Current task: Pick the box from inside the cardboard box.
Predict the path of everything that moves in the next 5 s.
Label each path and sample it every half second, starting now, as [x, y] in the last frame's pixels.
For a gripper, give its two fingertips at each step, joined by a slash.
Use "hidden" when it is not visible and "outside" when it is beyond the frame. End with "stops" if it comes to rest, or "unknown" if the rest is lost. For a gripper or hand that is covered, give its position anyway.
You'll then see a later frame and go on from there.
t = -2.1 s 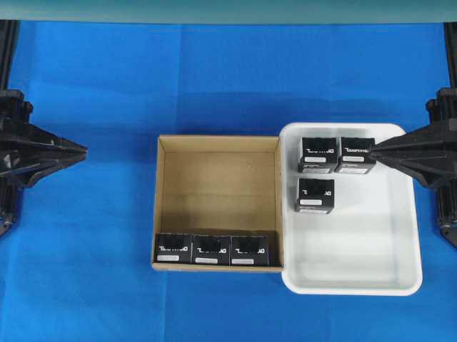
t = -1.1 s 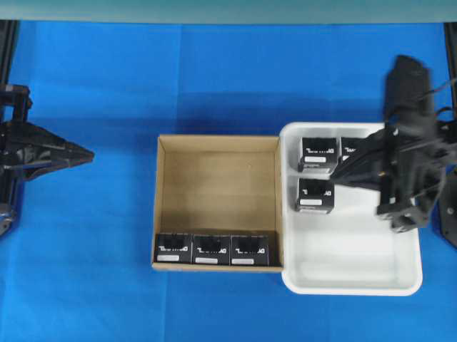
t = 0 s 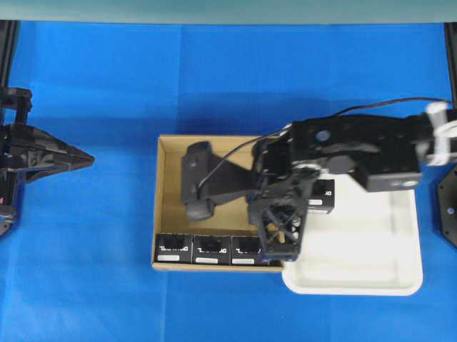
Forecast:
small black box with white label: [250, 250] [250, 250] [250, 250] [250, 250] [250, 250] [250, 250] [251, 231] [250, 212] [251, 197] [252, 187] [253, 185]
robot's left gripper: [79, 151]/[79, 151] [74, 150]/[74, 150] [74, 150]/[74, 150] [71, 149]/[71, 149] [69, 148]/[69, 148] [69, 148]/[69, 148] [69, 148]/[69, 148] [69, 148]/[69, 148] [69, 148]/[69, 148] [68, 148]/[68, 148] [56, 143]/[56, 143]
robot's right gripper: [257, 223]/[257, 223] [248, 235]/[247, 219] [246, 253]/[248, 205] [240, 266]/[243, 222] [243, 267]/[246, 223] [246, 260]/[249, 217] [247, 241]/[253, 200] [250, 222]/[258, 182] [251, 195]/[261, 157] [247, 193]/[258, 154] [252, 186]/[259, 140]

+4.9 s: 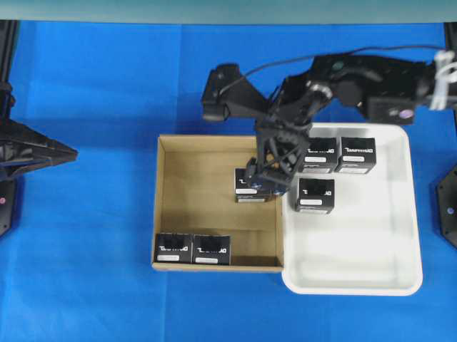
small black box with white label: [253, 185] [253, 185] [253, 185] [253, 185] [253, 185] [253, 185] [253, 185] [252, 188] [258, 168] [317, 121] [364, 145]
robot's right gripper: [248, 191]/[256, 148] [281, 166]/[284, 113] [292, 152]/[293, 94] [272, 179]/[271, 128] [249, 197]/[246, 151] [248, 206]/[244, 162] [250, 210]/[247, 168] [243, 208]/[241, 181] [246, 194]/[245, 165] [312, 143]/[313, 108] [380, 160]/[379, 126]

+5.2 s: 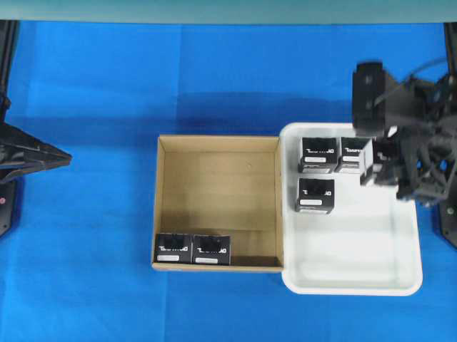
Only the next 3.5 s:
small black box with white label: [381, 162] [372, 178] [363, 194] stops
robot's right gripper: [377, 183]/[376, 151] [366, 210]/[365, 181] [353, 211]/[352, 183] [348, 211]/[347, 184] [348, 219]/[347, 178] [354, 211]/[354, 167] [376, 195]/[376, 147] [380, 189]/[380, 138]

